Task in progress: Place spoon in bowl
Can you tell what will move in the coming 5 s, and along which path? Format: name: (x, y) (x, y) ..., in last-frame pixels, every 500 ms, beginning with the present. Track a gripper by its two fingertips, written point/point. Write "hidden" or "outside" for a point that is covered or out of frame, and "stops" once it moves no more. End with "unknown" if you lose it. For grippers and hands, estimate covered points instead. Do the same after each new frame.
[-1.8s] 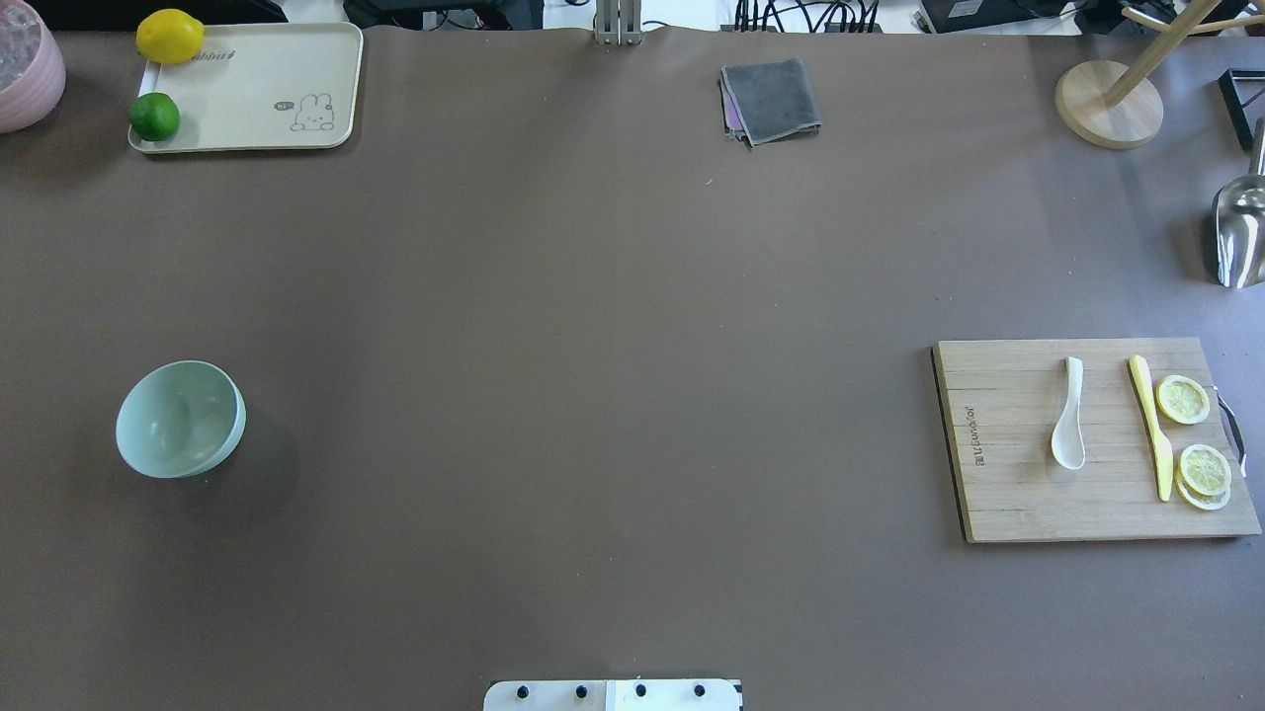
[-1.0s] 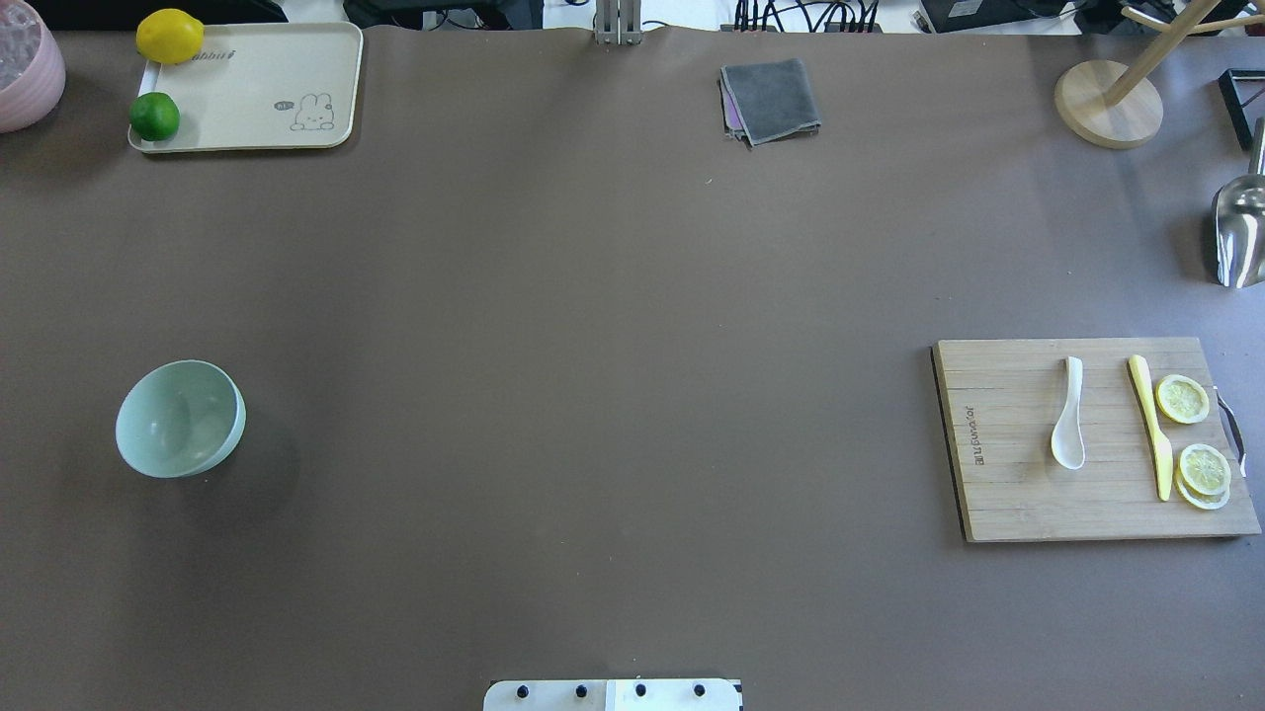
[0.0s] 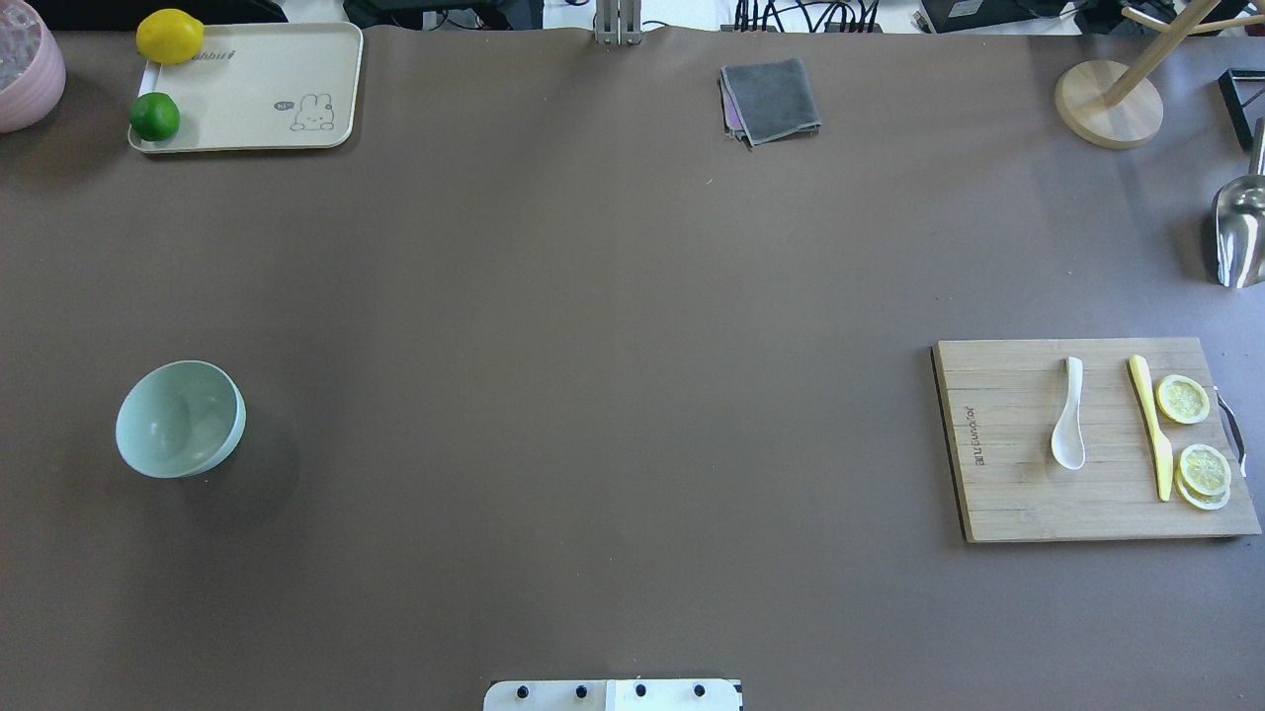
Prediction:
light green bowl: (180, 419) (180, 419) (180, 419) (180, 419) (180, 419) (180, 419) (180, 419) (180, 419) (229, 397) (357, 371) (511, 378)
robot's left gripper: outside outside outside outside outside/(8, 274) (69, 335)/(134, 355) (98, 372)/(153, 397) (127, 390)/(151, 401) (171, 394)/(174, 395) (303, 356)/(306, 356) (478, 387)/(481, 387)
robot's right gripper: outside outside outside outside outside outside outside outside outside (1212, 256)/outside (1120, 294)/(1180, 295)

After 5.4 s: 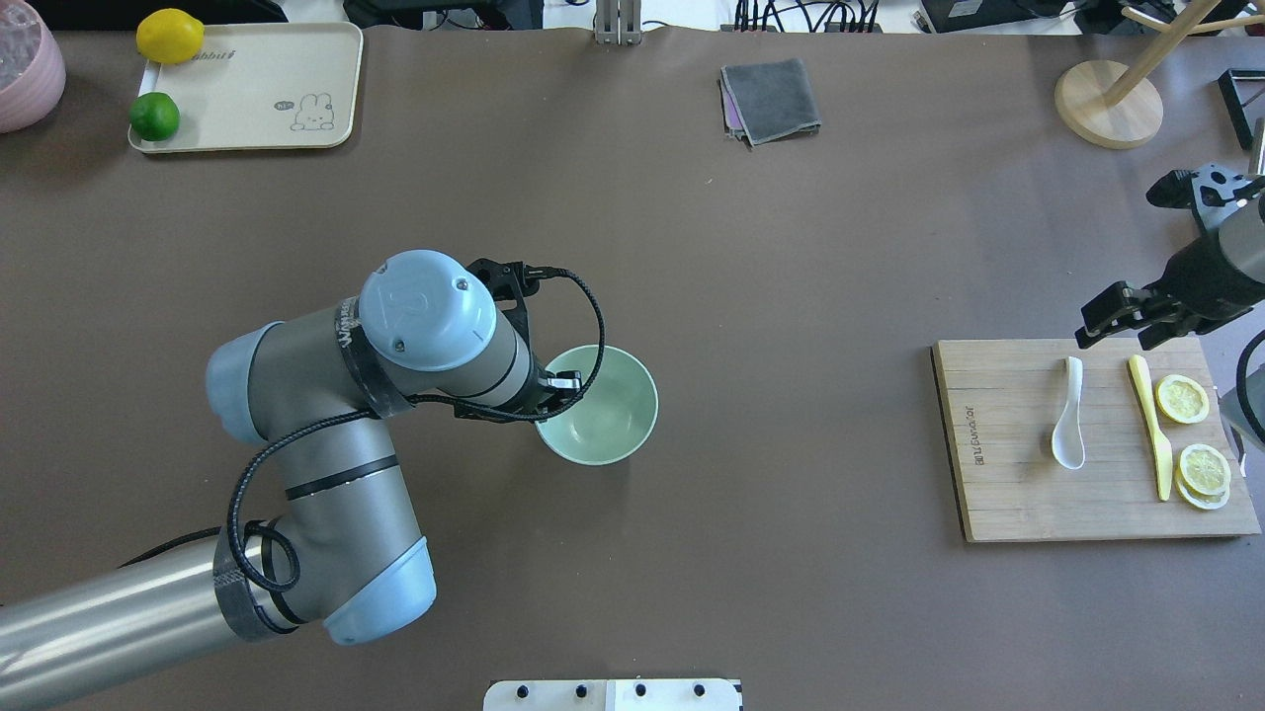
light green bowl: (595, 405) (609, 410) (624, 416) (619, 424) stops
white ceramic spoon: (1069, 419) (1069, 419) (1069, 419) (1065, 417) (1065, 417) (1067, 418) (1069, 418) (989, 402) (820, 379) (691, 397) (648, 425)
robot's left gripper: (536, 412)/(539, 412) (562, 423)/(565, 423) (566, 427)/(569, 426) (556, 424)/(578, 421) (534, 422)/(599, 413) (532, 421)/(598, 412) (533, 421)/(598, 412) (503, 420)/(572, 412) (367, 382)/(438, 382) (268, 339)/(338, 349) (253, 330)/(325, 341)
robot's right gripper: (1079, 341)/(1138, 342) (1051, 380)/(1109, 384) (1050, 382)/(1104, 388) (1058, 387)/(1076, 390) (1054, 387)/(1074, 391) (1045, 388)/(1084, 394) (1057, 394)/(1069, 395) (1004, 359)/(1016, 362) (822, 330)/(834, 336) (699, 357)/(710, 364) (656, 388)/(667, 395)

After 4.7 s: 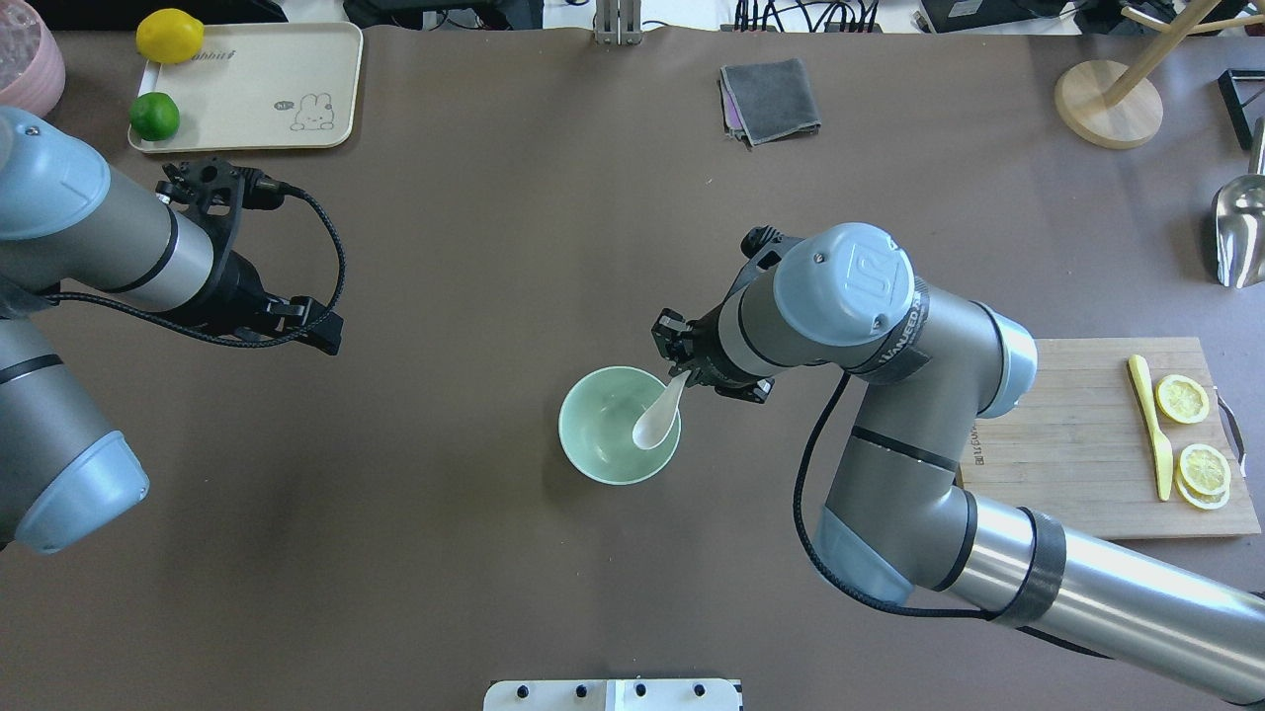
white ceramic spoon: (660, 411) (642, 432) (638, 426) (635, 417) stops
robot's left gripper: (263, 336)/(334, 346) (241, 320)/(315, 332) (137, 289)/(213, 308) outside/(18, 289) outside outside outside outside outside stops
robot's right gripper: (676, 369)/(687, 376) (654, 391)/(665, 398) (676, 338)/(735, 372) (937, 282)/(1012, 300) (1233, 278)/outside outside outside outside outside outside outside

